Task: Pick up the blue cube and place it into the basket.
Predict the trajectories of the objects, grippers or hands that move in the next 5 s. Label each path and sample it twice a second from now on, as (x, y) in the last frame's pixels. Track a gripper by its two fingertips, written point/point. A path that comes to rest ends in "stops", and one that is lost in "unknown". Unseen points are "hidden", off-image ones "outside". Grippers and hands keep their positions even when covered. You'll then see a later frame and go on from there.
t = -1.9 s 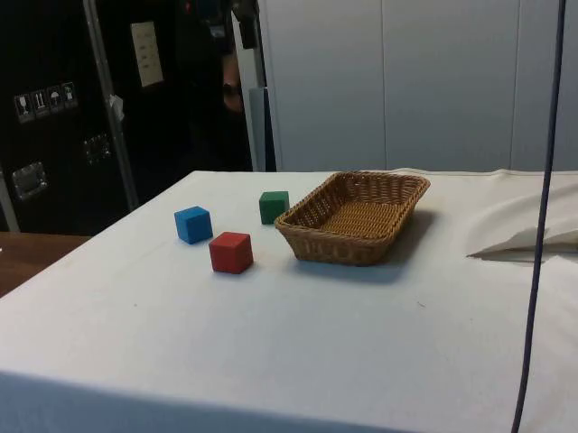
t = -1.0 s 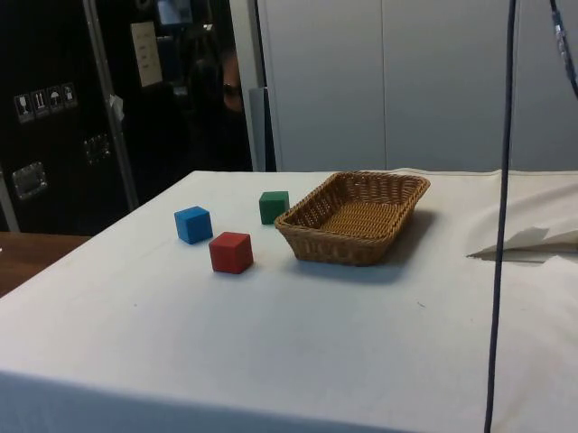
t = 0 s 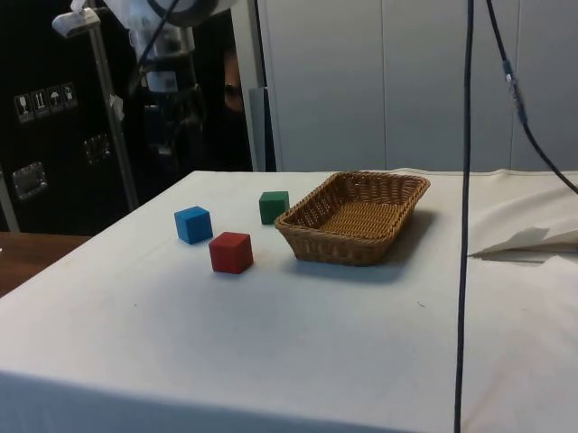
blue cube: (193, 225) (193, 225) (193, 225) (193, 225) (193, 225) (193, 225) (192, 225) (195, 215) (204, 196) (219, 175) (237, 156)
robot gripper: (170, 170)/(204, 151) (173, 187)/(205, 167) (173, 208)/(207, 186) (171, 219)/(206, 197) (171, 228)/(207, 204) (170, 231)/(204, 208) (173, 231)/(199, 212) (179, 221)/(200, 203) (189, 202)/(210, 184) (203, 181)/(225, 163) (220, 161)/(242, 145)

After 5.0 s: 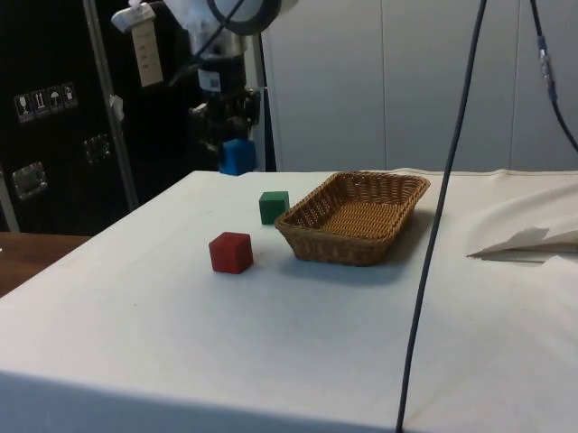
blue cube: (237, 156) (255, 143) (282, 133) (306, 141) (331, 149) (347, 168) (350, 191) (353, 207) stops
robot gripper: (220, 161)/(242, 145) (238, 148)/(261, 131) (265, 140)/(287, 123) (289, 147)/(311, 130) (314, 153)/(335, 137) (331, 172)/(351, 155) (336, 198)/(356, 179) (340, 211)/(359, 192) (334, 211)/(362, 192) (327, 204)/(359, 186) (313, 182)/(347, 166)

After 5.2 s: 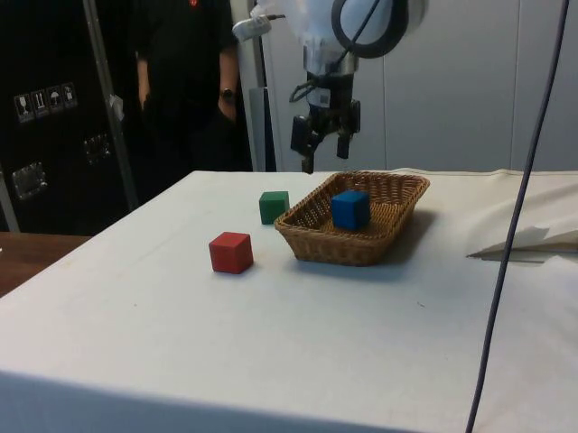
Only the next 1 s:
robot gripper: (307, 173)/(342, 158) (290, 149)/(328, 136) (274, 125)/(314, 115)

